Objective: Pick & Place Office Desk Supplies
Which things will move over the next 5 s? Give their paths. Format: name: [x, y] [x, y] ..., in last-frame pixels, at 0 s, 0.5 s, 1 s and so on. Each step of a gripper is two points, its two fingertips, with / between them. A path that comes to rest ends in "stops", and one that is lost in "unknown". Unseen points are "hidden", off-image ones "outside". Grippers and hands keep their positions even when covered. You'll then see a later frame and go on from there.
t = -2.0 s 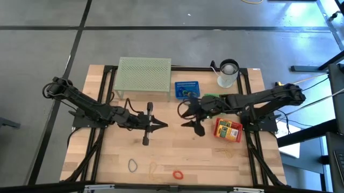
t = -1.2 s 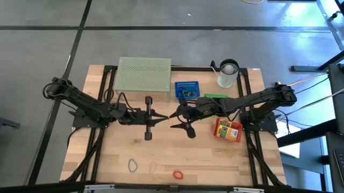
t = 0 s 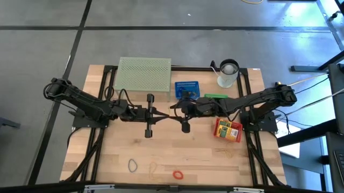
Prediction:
yellow rubber band: [169, 112] [170, 110] [170, 110] [171, 109] [172, 110] [172, 112] [179, 113] [188, 112] hidden hidden hidden
robot's left gripper: [170, 116]/[170, 116] [170, 116]/[170, 116] [170, 116]/[170, 116] [171, 111]/[171, 111] [171, 109]/[171, 109] [171, 109]/[171, 109] [171, 108]/[171, 113] [167, 108]/[168, 114] [167, 112]/[168, 118] stops
robot's right gripper: [168, 117]/[169, 108] [168, 114]/[169, 105] [168, 114]/[169, 106] [168, 114]/[169, 106] [167, 115]/[168, 108] [168, 112]/[168, 112] [172, 113]/[172, 112] [196, 105]/[196, 105] [215, 96]/[215, 96] [217, 95]/[217, 95] [217, 95]/[217, 94]

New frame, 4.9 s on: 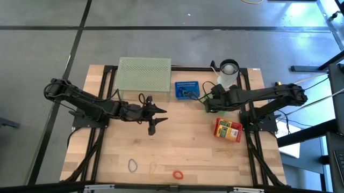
yellow rubber band: [226, 153] [226, 153] [226, 153] [226, 153] [226, 153] hidden hidden hidden hidden hidden [186, 137]
robot's right gripper: [217, 94]/[217, 94] [216, 96]/[217, 96] [218, 99]/[223, 95] [218, 108]/[224, 104] [218, 126]/[222, 123] [223, 157]/[228, 155] [226, 158]/[230, 155] [226, 157]/[229, 155] [226, 157]/[227, 157] [207, 155]/[207, 155] [187, 135]/[187, 135]

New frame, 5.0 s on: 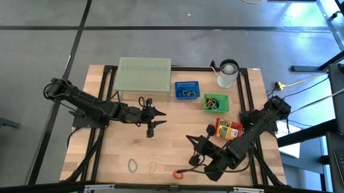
yellow rubber band: [186, 137] [180, 123] hidden hidden hidden hidden hidden hidden [211, 105] stops
robot's left gripper: [166, 115]/[167, 121] [166, 115]/[167, 121] [166, 115]/[167, 121] [166, 115]/[167, 121] [166, 117]/[166, 122] [166, 117]/[166, 122] [166, 117]/[166, 122] [153, 145]/[151, 151] [135, 161]/[131, 168] [134, 161]/[130, 167] [134, 161]/[133, 161]
robot's right gripper: [187, 135]/[187, 135] [181, 122]/[181, 122] [185, 112]/[185, 112] [205, 100]/[205, 100] [220, 93]/[220, 93] [220, 97]/[221, 97] [217, 100]/[220, 98] [202, 110]/[207, 105] [193, 118]/[197, 113] stops

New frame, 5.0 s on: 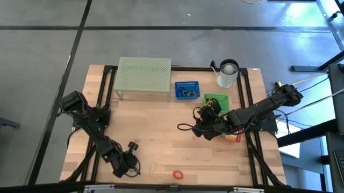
gray hair tie: [132, 166] [148, 157] [160, 133] [170, 122] [173, 127] [174, 127] [173, 127] [173, 127] hidden hidden hidden
robot's left gripper: [134, 161]/[133, 161] [147, 154]/[147, 154] [162, 128]/[162, 128] [168, 116]/[168, 116] [173, 122]/[173, 122] [173, 122]/[173, 122] [172, 122]/[172, 122] [171, 122]/[172, 127] [170, 121]/[171, 128] stops
robot's right gripper: [193, 117]/[197, 112] [192, 117]/[196, 112] [188, 117]/[192, 112] [177, 123]/[179, 117] [171, 132]/[172, 125] [170, 133]/[171, 126] [171, 130]/[171, 129] [172, 126]/[172, 126] [197, 107]/[197, 107] [213, 100]/[213, 100] [212, 101]/[216, 98]

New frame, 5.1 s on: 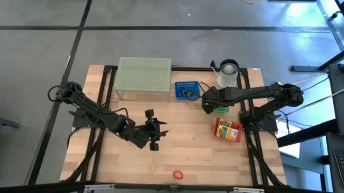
yellow rubber band: [154, 172] [154, 172] [154, 172] [154, 172] [155, 169] [157, 165] [159, 161] [163, 150] [166, 138] [170, 137] [174, 129]
robot's left gripper: [167, 124]/[168, 131] [156, 149]/[154, 155] [153, 161]/[150, 166] [152, 163]/[148, 168] [154, 165]/[151, 169] [153, 166]/[153, 166] [157, 160]/[157, 160] [162, 146]/[162, 146] [165, 135]/[165, 135] [168, 134]/[168, 134] [172, 126]/[172, 126]
robot's right gripper: [212, 102]/[217, 98] [208, 105]/[214, 100] [204, 105]/[210, 101] [203, 106]/[208, 102] [203, 106]/[208, 102] [203, 106]/[208, 102] [203, 107]/[208, 102] [196, 109]/[201, 104] [181, 127]/[181, 119] [178, 133]/[177, 124] [178, 134]/[176, 125]

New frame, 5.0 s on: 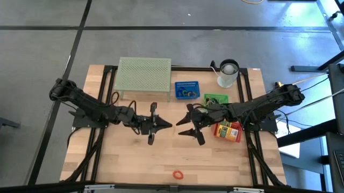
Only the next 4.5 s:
yellow rubber band: [174, 129] [175, 122] [176, 117] [177, 115] [177, 115] [177, 118] hidden hidden hidden hidden
robot's left gripper: [172, 126]/[172, 126] [174, 118]/[174, 118] [175, 112]/[175, 112] [175, 108]/[175, 108] [175, 106]/[175, 107] [175, 111]/[175, 118] [172, 115]/[171, 122] stops
robot's right gripper: [178, 134]/[176, 125] [177, 131]/[175, 122] [175, 125]/[174, 116] [175, 123]/[174, 117] [174, 119]/[174, 119] [175, 118]/[175, 118] [197, 101]/[197, 101] [213, 96]/[214, 96] [212, 101]/[217, 97] [209, 111]/[214, 107]

